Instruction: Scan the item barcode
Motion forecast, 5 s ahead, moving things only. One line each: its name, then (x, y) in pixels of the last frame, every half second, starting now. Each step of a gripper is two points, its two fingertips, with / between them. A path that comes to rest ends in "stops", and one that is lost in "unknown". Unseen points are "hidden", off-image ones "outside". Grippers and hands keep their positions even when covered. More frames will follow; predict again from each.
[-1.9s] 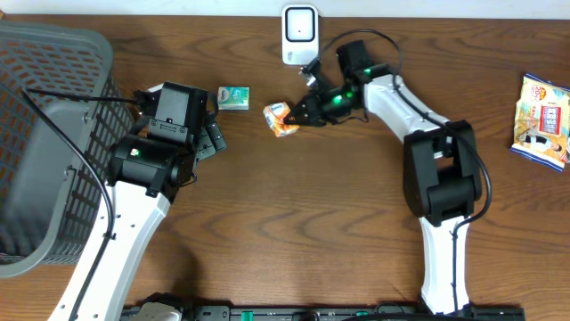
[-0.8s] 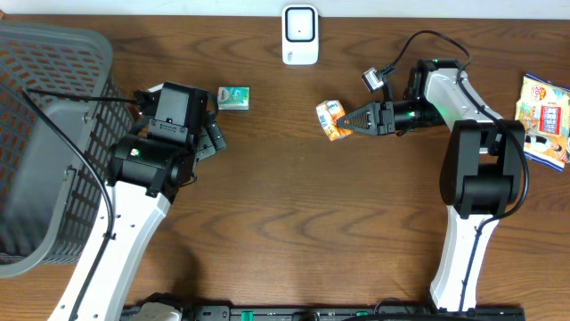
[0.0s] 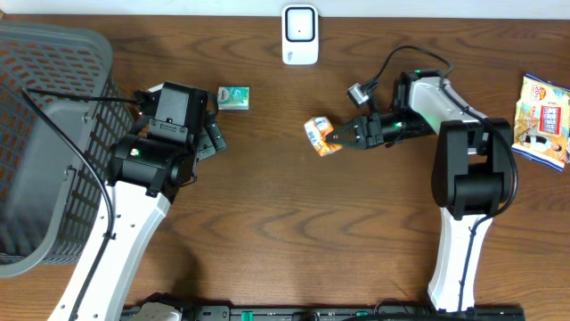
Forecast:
small orange tissue pack: (322, 136) (321, 138) (321, 139) (321, 139) (315, 141) (310, 125) (323, 48) hidden hidden hidden hidden
robot's right gripper: (328, 139)/(328, 139) (326, 140)/(326, 140) (326, 141)/(326, 141) (326, 141)/(326, 141) (319, 142)/(319, 142) (314, 131)/(314, 131) (334, 50)/(334, 50) (317, 2)/(317, 2) (297, 16)/(297, 16) (343, 21)/(343, 21) (481, 59)/(481, 59)

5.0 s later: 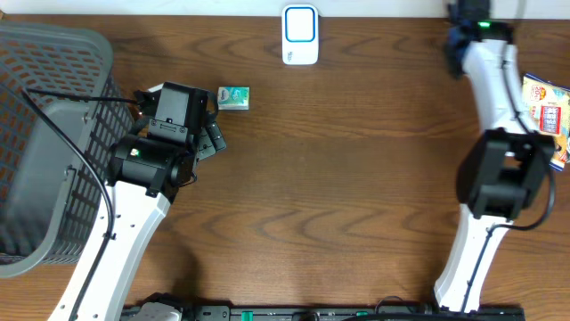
small green tissue pack: (233, 98) (233, 98) (233, 98) (233, 98) (233, 98) (233, 98) (233, 98) (232, 98) (231, 98) (255, 107) (286, 117)
robot's right gripper: (481, 59)/(481, 59) outside (548, 84)/(558, 87) (430, 48)/(451, 53) (296, 44)/(317, 37) (239, 60)/(264, 57) (233, 89)/(253, 93) (228, 103)/(247, 108) (240, 103)/(240, 103) (293, 117)/(293, 117) (324, 108)/(346, 102)

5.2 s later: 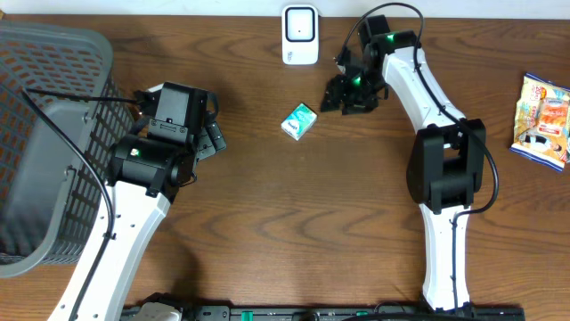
small green tissue pack: (298, 121) (298, 121) (298, 121) (300, 124) (321, 117) (332, 110) (325, 107) (321, 111) (321, 117) (317, 121) (304, 124)
robot's right gripper: (320, 108)/(340, 112) (295, 120)/(317, 128) (296, 122)/(311, 130) (303, 126)/(303, 126) (325, 115)/(325, 115) (336, 113)/(336, 113) (327, 106)/(327, 106) (325, 115)/(325, 115) (325, 120)/(325, 120) (320, 123)/(320, 123) (320, 123)/(320, 123)

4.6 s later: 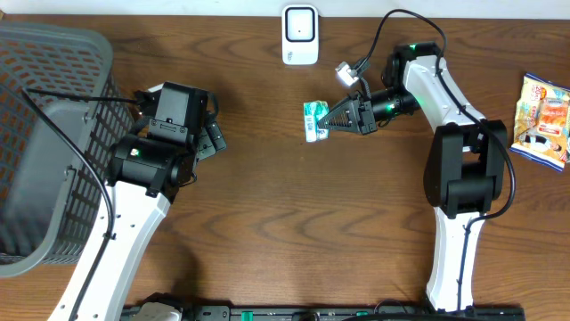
small green tissue pack: (316, 121) (301, 124) (296, 120) (322, 95) hidden hidden hidden (331, 14) (416, 28) (501, 43) hidden
robot's right gripper: (320, 123)/(320, 123) (318, 124)/(318, 124) (290, 119)/(290, 119) (341, 84)/(341, 84) (330, 25)/(330, 25) outside (312, 7)/(312, 7) (322, 3)/(322, 3) (411, 0)/(411, 0) (511, 43)/(511, 43) outside

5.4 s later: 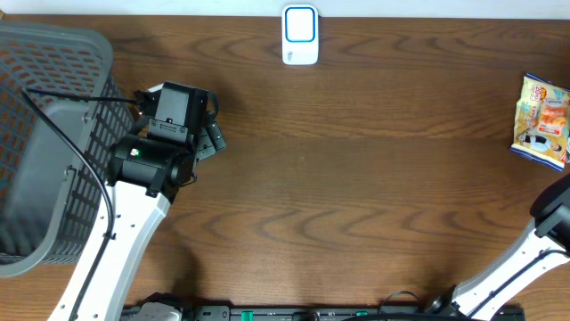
robot's right gripper: outside outside outside outside outside (535, 81)/outside (479, 138)/(521, 151) (462, 158)/(496, 178) (457, 170)/(490, 194) (458, 170)/(491, 195) (416, 168)/(454, 173)

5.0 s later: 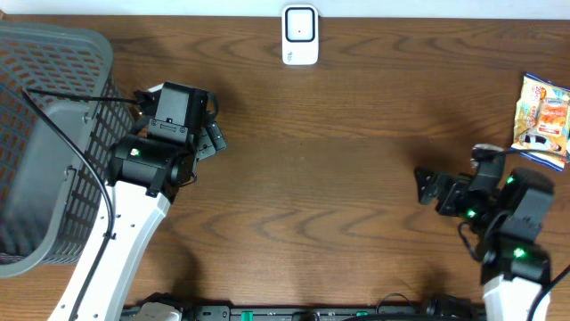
robot's right gripper: (416, 168)/(454, 173) (398, 179)/(439, 172) (391, 190)/(433, 176) (381, 195)/(423, 175) (379, 198)/(422, 177) (386, 193)/(430, 177) (393, 189)/(438, 178) (404, 184)/(451, 180) stops

